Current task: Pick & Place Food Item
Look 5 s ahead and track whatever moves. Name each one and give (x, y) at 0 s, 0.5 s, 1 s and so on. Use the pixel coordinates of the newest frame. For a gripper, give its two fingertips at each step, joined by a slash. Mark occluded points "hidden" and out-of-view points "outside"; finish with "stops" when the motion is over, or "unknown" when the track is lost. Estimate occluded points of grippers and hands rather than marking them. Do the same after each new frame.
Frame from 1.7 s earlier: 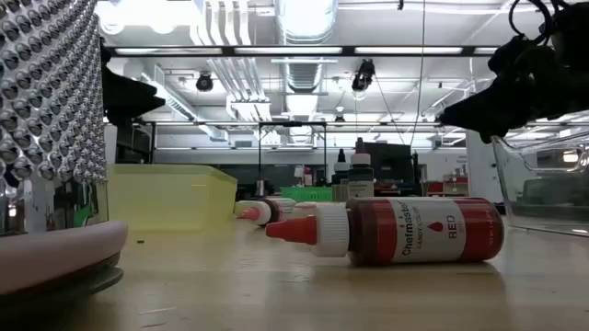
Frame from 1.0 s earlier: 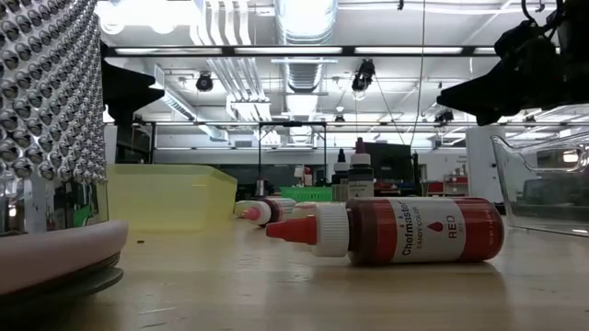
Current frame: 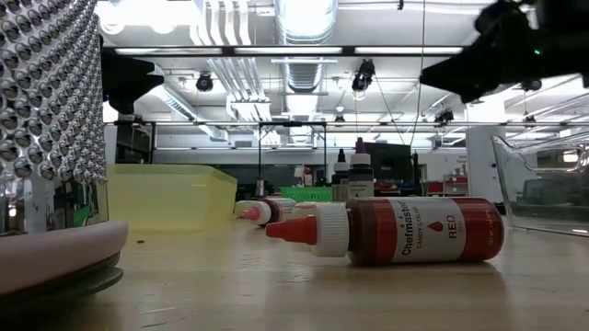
robot's right gripper: (416, 79)/(413, 84) (355, 107)/(354, 110) (365, 87)/(364, 93) (366, 110)/(364, 120) (367, 129)/(361, 137) (363, 138)/(356, 144) (365, 150)/(357, 154) (365, 152)/(357, 155) stops

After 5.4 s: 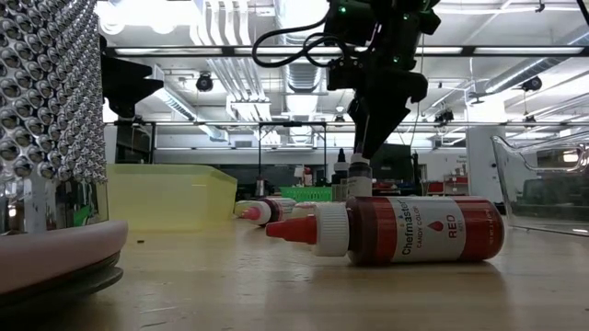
purple-capped food coloring bottle: (360, 183) (354, 182) (352, 182) (352, 182) (352, 182) (353, 182) (354, 181) (339, 169) (317, 148) (297, 128) (294, 151)
robot's right gripper: (367, 157)/(358, 159) (361, 145)/(353, 149) (362, 141)/(352, 146) (358, 144)/(348, 149) (358, 166)/(347, 169) (354, 162)/(345, 166) (352, 163)/(348, 165) (339, 150)/(336, 152) (311, 117)/(309, 118) (295, 111)/(295, 110) (291, 134)/(291, 133)

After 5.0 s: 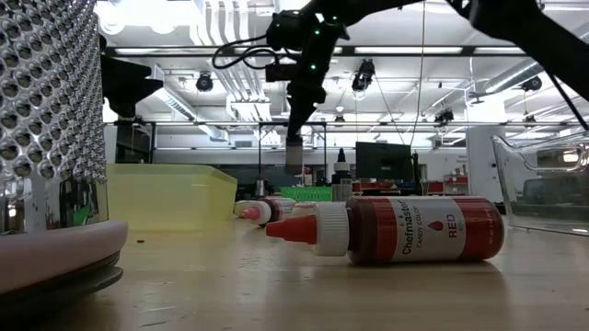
purple-capped food coloring bottle: (294, 151) (307, 152) (308, 156) (308, 160) (305, 160) (305, 166) (305, 171) (303, 173) (301, 174) (304, 176) (311, 179)
robot's right gripper: (291, 134)/(291, 133) (304, 136)/(305, 135) (304, 140)/(305, 139) (302, 143)/(302, 142) (301, 143)/(302, 142) (300, 149)/(300, 148) (301, 156)/(301, 155) (298, 157)/(298, 156) (298, 157)/(298, 157) (300, 162)/(299, 162) (307, 165)/(306, 165)

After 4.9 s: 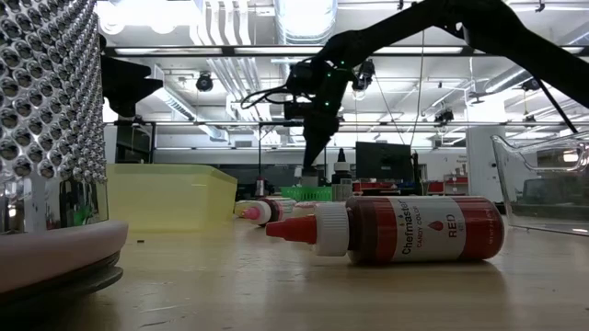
robot's right gripper: (306, 165)/(306, 165) (312, 170)/(312, 171) (313, 175)/(312, 176) (313, 175)/(312, 176) (313, 175)/(312, 176) (313, 175)/(311, 176) (311, 174)/(309, 175) (301, 172)/(300, 170) (289, 137)/(290, 136) (281, 111)/(280, 112) (247, 73)/(246, 82)

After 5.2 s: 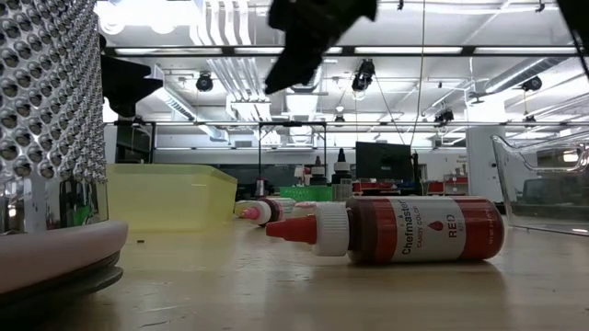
robot's right gripper: (271, 82)/(271, 90) (351, 127)/(351, 131) (365, 146)/(363, 148) (352, 140)/(350, 144) (344, 139)/(342, 144) (341, 144)/(339, 149) (341, 153)/(339, 158) (341, 160)/(339, 164) (340, 163)/(338, 167) stops

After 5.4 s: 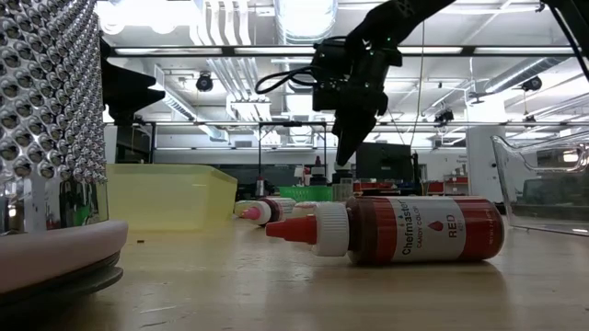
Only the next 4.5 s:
black-capped food coloring bottle: (342, 184) (339, 163) (336, 138) (342, 152) (341, 161) (339, 171) (338, 177) (339, 180) stops
robot's right gripper: (340, 163)/(339, 166) (337, 139)/(336, 140) (335, 118)/(334, 119) (340, 132)/(340, 133) (338, 158)/(338, 158) (335, 161)/(335, 161) (333, 160)/(333, 161) (335, 164)/(335, 164) (335, 169)/(335, 170) (335, 170)/(335, 170)

